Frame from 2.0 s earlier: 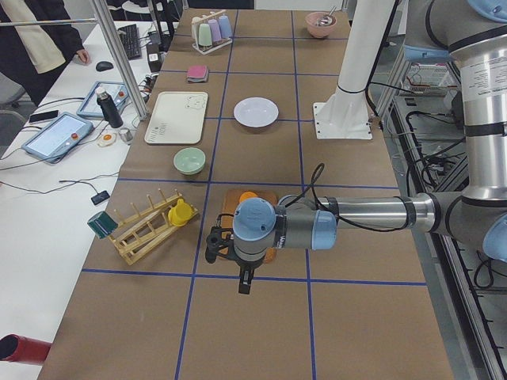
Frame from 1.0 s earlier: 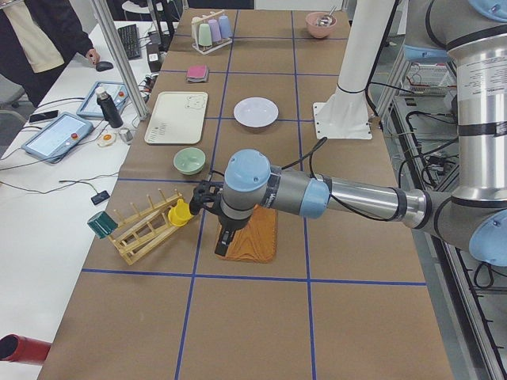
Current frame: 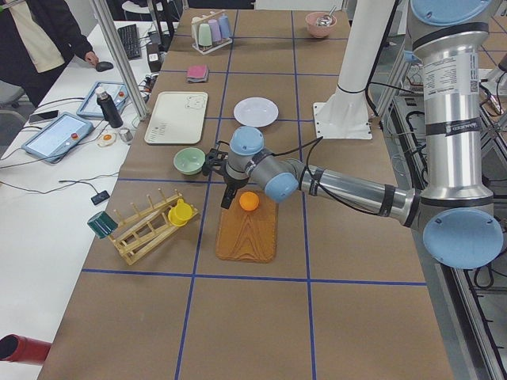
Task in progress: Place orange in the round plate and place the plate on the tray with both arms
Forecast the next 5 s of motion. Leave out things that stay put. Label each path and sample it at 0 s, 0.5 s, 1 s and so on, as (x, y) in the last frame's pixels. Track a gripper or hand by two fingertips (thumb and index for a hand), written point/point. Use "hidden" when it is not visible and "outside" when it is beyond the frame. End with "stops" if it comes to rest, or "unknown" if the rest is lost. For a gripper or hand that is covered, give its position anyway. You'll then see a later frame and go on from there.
orange: (249, 201) (249, 201) (249, 201) (249, 201) (249, 201) (247, 175) (244, 137) (251, 110) stops
person's hand: (91, 62)/(97, 66) (74, 48)/(78, 51) (50, 29)/(51, 29) (26, 10)/(24, 8) outside outside outside outside outside outside outside
robot's left gripper: (225, 207)/(234, 185) (236, 203)/(244, 184) (244, 204)/(251, 187) (245, 210)/(251, 194) (244, 208)/(250, 193) (241, 178)/(245, 165) (245, 133)/(248, 122) (251, 113)/(251, 103) (252, 116)/(252, 107) (253, 116)/(254, 104) (244, 115)/(247, 104)
robot's right gripper: (254, 12)/(253, 6) (255, 12)/(253, 6) (255, 12)/(253, 6) (255, 13)/(253, 7) (255, 13)/(254, 7) (254, 12)/(253, 7) (251, 15)/(248, 10) (246, 25)/(245, 21) (242, 43)/(243, 39) (244, 51)/(246, 48) (249, 60)/(254, 59)

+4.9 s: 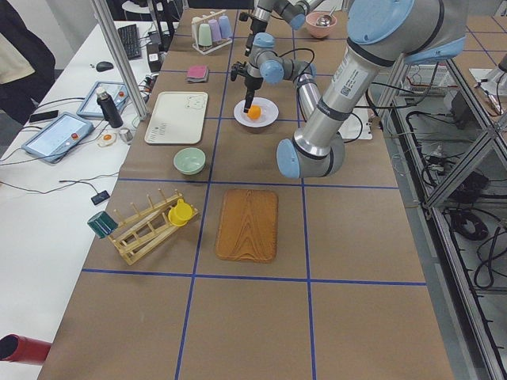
orange: (254, 112) (254, 112) (254, 112) (253, 112) (253, 112) (253, 112) (253, 112) (250, 112) (244, 108) (222, 103) (193, 105)
white round plate: (256, 112) (256, 112) (256, 112) (256, 112) (256, 112) (256, 112) (256, 112) (254, 111) (250, 106) (227, 102) (200, 103)
robot's left gripper: (248, 113)/(250, 102) (225, 138)/(233, 126) (195, 187)/(210, 172) (191, 253)/(203, 227) (210, 274)/(216, 244) (213, 276)/(218, 246) (213, 276)/(218, 246) (213, 276)/(219, 246) (217, 274)/(222, 244) stops
robot's right gripper: (248, 57)/(252, 55) (254, 72)/(261, 73) (263, 78)/(271, 83) (268, 83)/(275, 90) (272, 91)/(280, 98) (269, 98)/(277, 104) (265, 104)/(273, 108) (264, 108)/(267, 110) (261, 103)/(262, 104) (243, 91)/(244, 93) (213, 92)/(214, 93)

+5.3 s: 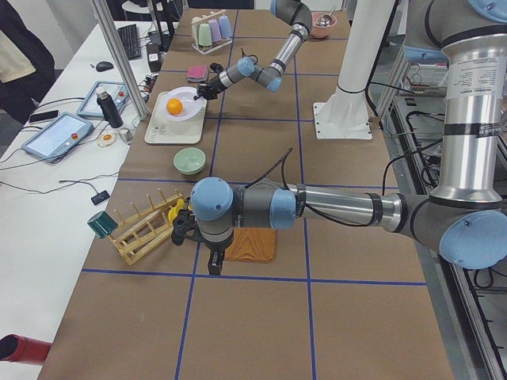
robot's left gripper: (218, 269)/(224, 239) (217, 263)/(223, 234) (220, 265)/(225, 235) (226, 270)/(230, 240) (230, 270)/(234, 240) (236, 272)/(240, 242) (239, 273)/(243, 244) stops
robot's right gripper: (198, 100)/(199, 101) (193, 103)/(198, 106) (201, 94)/(212, 95) (208, 75)/(215, 69) (213, 41)/(215, 33) (229, 16)/(228, 9) (249, 10)/(247, 3) (259, 9)/(256, 3) stops

